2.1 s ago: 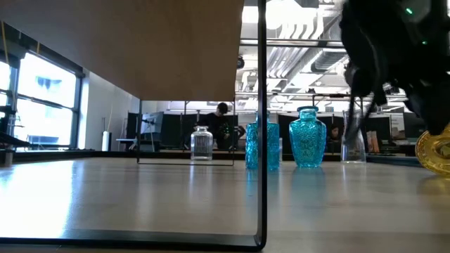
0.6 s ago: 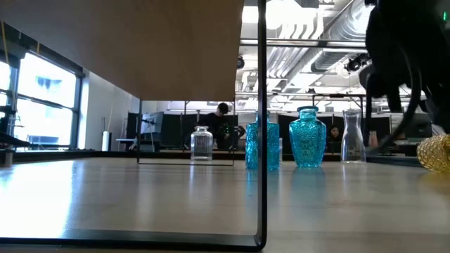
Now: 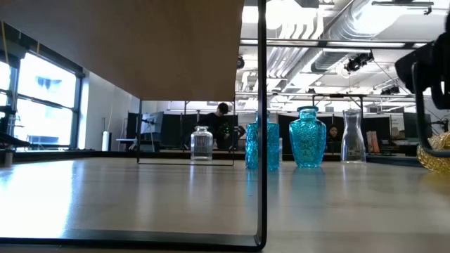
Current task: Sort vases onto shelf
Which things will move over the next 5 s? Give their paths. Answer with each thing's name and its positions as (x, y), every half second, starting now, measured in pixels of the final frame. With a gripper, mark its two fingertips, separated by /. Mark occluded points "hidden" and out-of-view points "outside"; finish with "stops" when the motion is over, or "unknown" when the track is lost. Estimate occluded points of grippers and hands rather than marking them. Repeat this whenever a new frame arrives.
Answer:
amber textured glass vase: (445, 152) (445, 152) (443, 154) (439, 153) (431, 151) stops
robot's right gripper: outside outside outside outside outside (431, 124)/(431, 124) (381, 98)/(381, 98) (301, 22)/(301, 22) outside outside outside

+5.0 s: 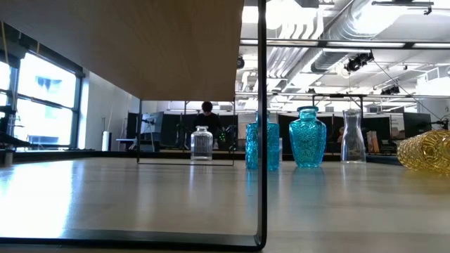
robot's right gripper: outside outside (272, 14)/(272, 14) outside outside outside (449, 54)/(449, 54) (429, 74)/(429, 74) (423, 102)/(426, 103) (417, 111)/(441, 113) (422, 121)/(448, 119)

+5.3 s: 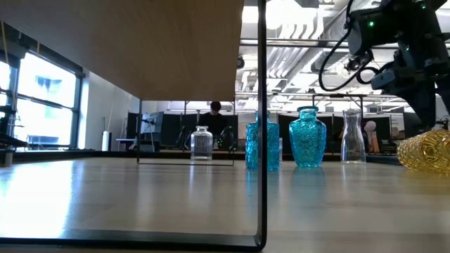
amber textured glass vase: (428, 151) (428, 151) (428, 151) (428, 151) (426, 151) (420, 151) (392, 150) (388, 150) (406, 150) (408, 151) (403, 151)
robot's right gripper: (432, 128)/outside (433, 130)/outside (440, 131)/outside (433, 125)/(436, 125) (433, 131)/(434, 131) (431, 143)/(431, 143) (435, 154)/(435, 154) (445, 142)/(445, 142) (444, 145)/(446, 145) (442, 143)/outside (414, 154)/(433, 147)

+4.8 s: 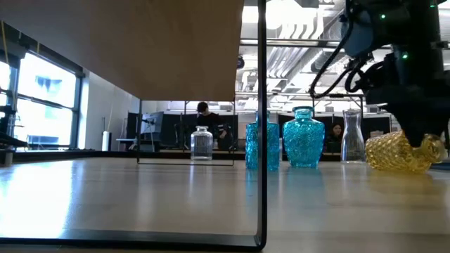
amber textured glass vase: (404, 151) (400, 152) (406, 149) (403, 134) (369, 67) (342, 13) hidden hidden hidden (449, 117) (449, 143)
robot's right gripper: (417, 146)/(436, 139) (423, 170)/(443, 164) (421, 168)/(433, 164) (447, 146)/outside (439, 63)/(443, 68) outside/(369, 4) outside outside outside outside outside

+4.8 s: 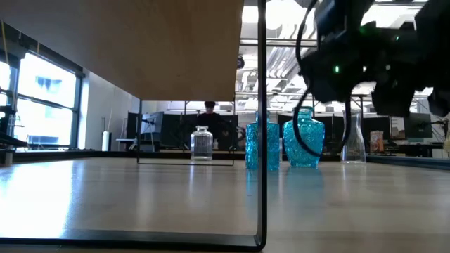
amber textured glass vase: (449, 143) hidden (447, 139) (439, 137) stops
wooden shelf with black legs: (133, 112) (133, 112) (133, 112) (133, 112) (129, 113) (117, 113) stops
robot's right gripper: outside outside outside outside (412, 70)/(406, 85) (411, 59)/(408, 71) (376, 8)/(376, 21) outside (413, 69)/(430, 73) (392, 75)/(413, 78) (415, 77)/(439, 80)

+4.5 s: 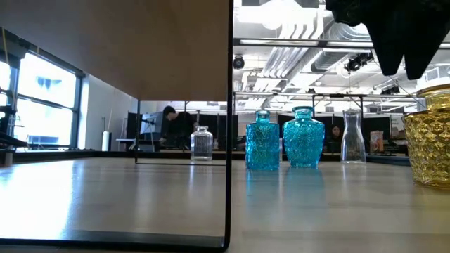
amber textured glass vase: (437, 137) (440, 138) (443, 139) (444, 138) (423, 119) (372, 75) (321, 30) (278, 18) (240, 28) (228, 26) (224, 22)
robot's right gripper: (392, 75)/(413, 78) (415, 77)/(439, 80) (423, 98)/(446, 97) (442, 112)/outside (448, 110)/(449, 110) (420, 78)/(422, 78) (338, 1)/(339, 3) outside (241, 4)/(242, 7) (231, 10)/(231, 13) (227, 9)/(227, 11)

